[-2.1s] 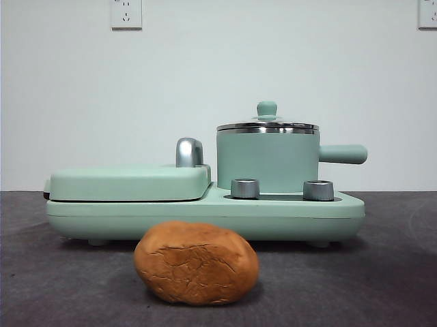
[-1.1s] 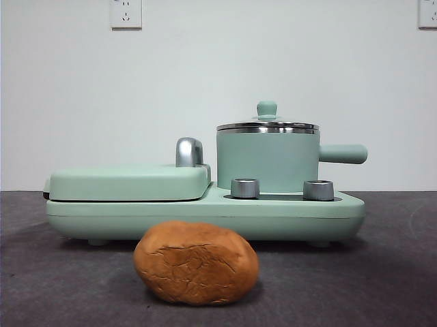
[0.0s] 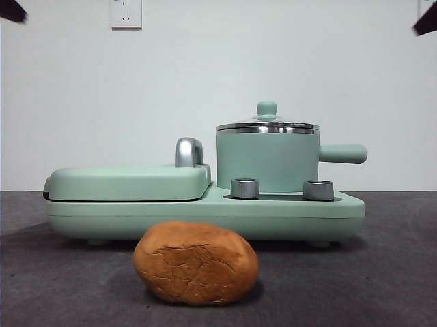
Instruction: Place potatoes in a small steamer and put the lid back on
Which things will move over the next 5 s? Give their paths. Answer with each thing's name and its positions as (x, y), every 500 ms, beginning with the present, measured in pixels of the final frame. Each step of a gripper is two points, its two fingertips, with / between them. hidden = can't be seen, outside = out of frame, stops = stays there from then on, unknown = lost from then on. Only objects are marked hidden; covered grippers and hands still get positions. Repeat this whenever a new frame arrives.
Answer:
glass lid with green knob: (268, 121) (268, 121) (268, 121) (268, 121) (268, 121) (268, 121) (268, 121) (268, 121) (266, 121) (243, 89) (221, 46)
left gripper: (22, 20)/(26, 16) (78, 25)/(84, 19) (97, 3)/(102, 0) (174, 23)/(185, 18) (243, 74)/(270, 65) (261, 103)/(290, 98) (263, 115)/(287, 113) (272, 115)/(285, 113) (270, 114)/(283, 113) (248, 77)/(260, 76) (224, 29)/(239, 28)
right gripper: (414, 29)/(418, 34) (365, 34)/(370, 39) (360, 33)/(379, 36) (356, 21)/(376, 24) stops

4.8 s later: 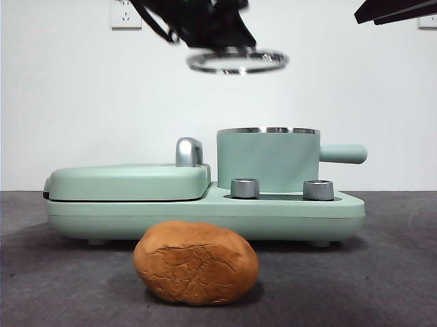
glass lid with green knob: (238, 60) (193, 24) (137, 18) (106, 17) (106, 18) (104, 21) (104, 22) (102, 24) (102, 25) (100, 27) (98, 29)
brown potato: (196, 263) (196, 263) (196, 263) (196, 263) (196, 263) (196, 263) (224, 180) (270, 60) (285, 45) (274, 98) (264, 127)
left gripper: (243, 46)/(255, 44) (191, 1)/(211, 0) (137, 0)/(161, 0) (112, 0)/(137, 0) (112, 0)/(137, 0) (111, 2)/(136, 1) (110, 3)/(135, 2) (109, 5)/(134, 5) (109, 6)/(134, 7) (108, 9)/(133, 9) (106, 13)/(132, 13)
right gripper: (356, 19)/(376, 22) (353, 26)/(371, 30) (305, 55)/(322, 61) (242, 169)/(259, 162) (203, 230)/(229, 218) (192, 274)/(223, 254) (220, 189)/(258, 172) (261, 58)/(302, 51) (274, 44)/(311, 39) (266, 99)/(294, 93) (257, 136)/(280, 129)

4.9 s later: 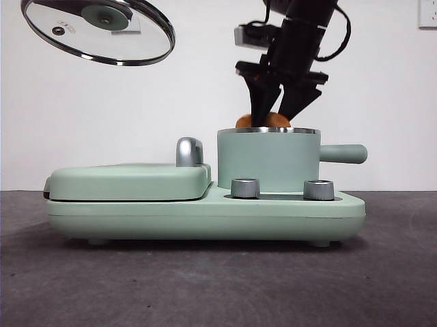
glass lid with green knob: (98, 29) (98, 29) (98, 29) (99, 29) (110, 26) (158, 23) (208, 63) (246, 96) (261, 110) (264, 116) (268, 120)
left gripper: (106, 13)/(132, 13) (106, 12)/(132, 12) (106, 12)/(132, 12) (106, 12)/(132, 12) (116, 9)/(142, 9) (162, 4)/(185, 3) (212, 47)/(229, 45) (250, 85)/(264, 82) (265, 101)/(279, 98) (269, 109)/(282, 107) (272, 113)/(285, 111)
right gripper: (257, 131)/(280, 123) (258, 150)/(281, 143) (265, 62)/(296, 64) (308, 47)/(345, 52) (360, 48)/(400, 55) (400, 19)/(436, 27) (402, 12)/(436, 21) (404, 8)/(436, 17) stops

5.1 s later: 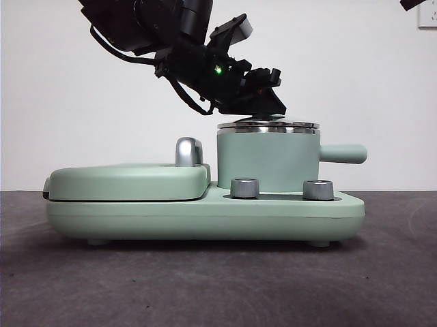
left gripper: (272, 114)/(285, 112) (272, 114)/(286, 112) (272, 116)/(285, 114) (258, 114)/(290, 112) (234, 85)/(262, 76) (192, 63)/(219, 47) (121, 59)/(151, 40) (53, 51)/(86, 24) (20, 31)/(42, 10) (13, 28)/(21, 19) outside
right gripper: (404, 8)/(436, 17) (404, 8)/(436, 17) (404, 8)/(436, 17) (404, 8)/(436, 17) (404, 8)/(436, 17) (404, 8)/(436, 17) (404, 8)/(436, 17) (406, 11)/(436, 19) (414, 15)/(435, 18) (420, 13)/(431, 15) (422, 11)/(428, 14)

